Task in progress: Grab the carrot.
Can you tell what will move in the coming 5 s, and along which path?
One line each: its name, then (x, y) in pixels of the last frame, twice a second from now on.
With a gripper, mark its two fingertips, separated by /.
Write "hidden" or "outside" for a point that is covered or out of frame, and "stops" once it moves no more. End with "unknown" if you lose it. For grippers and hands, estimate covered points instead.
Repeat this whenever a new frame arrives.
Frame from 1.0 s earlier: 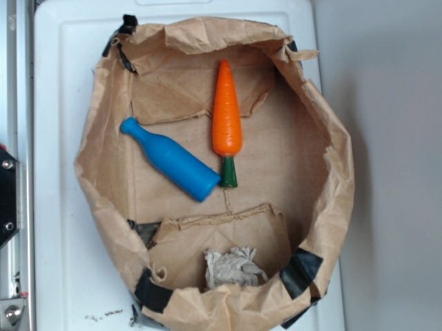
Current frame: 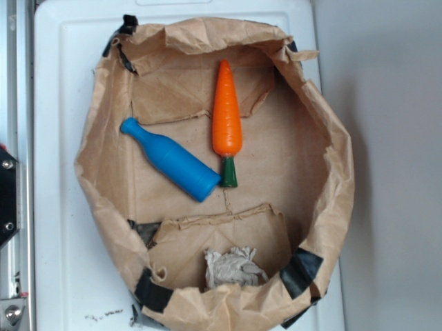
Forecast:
orange toy carrot: (227, 123) (227, 123) (227, 123) (227, 123) (227, 123) hidden (227, 123) (227, 122) (231, 116) (219, 123) (204, 122)
blue plastic bottle: (173, 161) (173, 161) (173, 161) (173, 161) (173, 161) (173, 161) (173, 161) (173, 162) (170, 165) (161, 173) (157, 173)
black robot gripper: outside outside (59, 272)/(52, 190) (127, 233)/(114, 150) (204, 190)/(184, 108) (227, 182)/(201, 103) (252, 169)/(213, 99) (273, 153)/(217, 94) (257, 145)/(206, 98) (237, 138)/(208, 113) (224, 137)/(193, 110)

